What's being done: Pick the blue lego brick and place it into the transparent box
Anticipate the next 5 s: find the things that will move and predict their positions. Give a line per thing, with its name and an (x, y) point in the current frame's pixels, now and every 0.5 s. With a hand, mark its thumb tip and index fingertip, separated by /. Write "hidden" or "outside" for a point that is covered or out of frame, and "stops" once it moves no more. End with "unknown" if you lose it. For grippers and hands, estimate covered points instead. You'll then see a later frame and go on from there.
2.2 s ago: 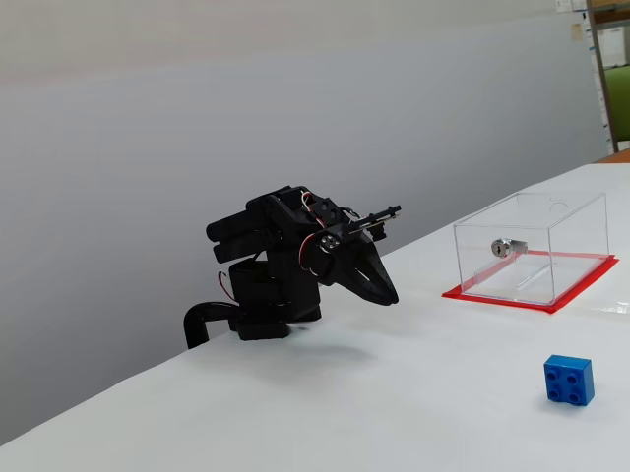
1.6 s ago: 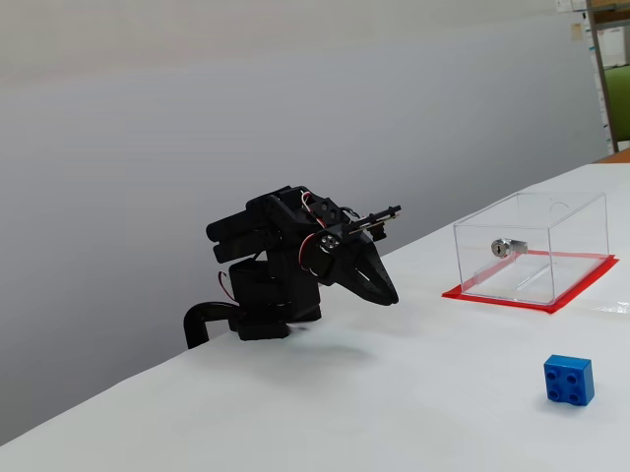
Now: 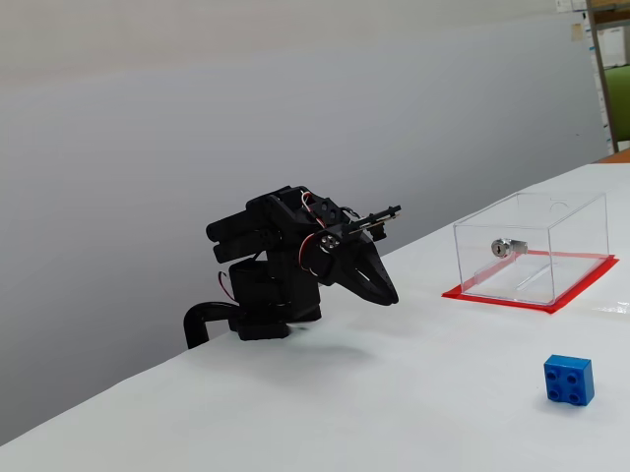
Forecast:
blue lego brick: (569, 380) (569, 380) (569, 380) (569, 380) (569, 380) (569, 380) (580, 363) (574, 355) stops
human hand: outside outside outside outside outside (617, 461)/(554, 391) (599, 439)/(562, 369) (586, 428)/(555, 366) outside outside outside

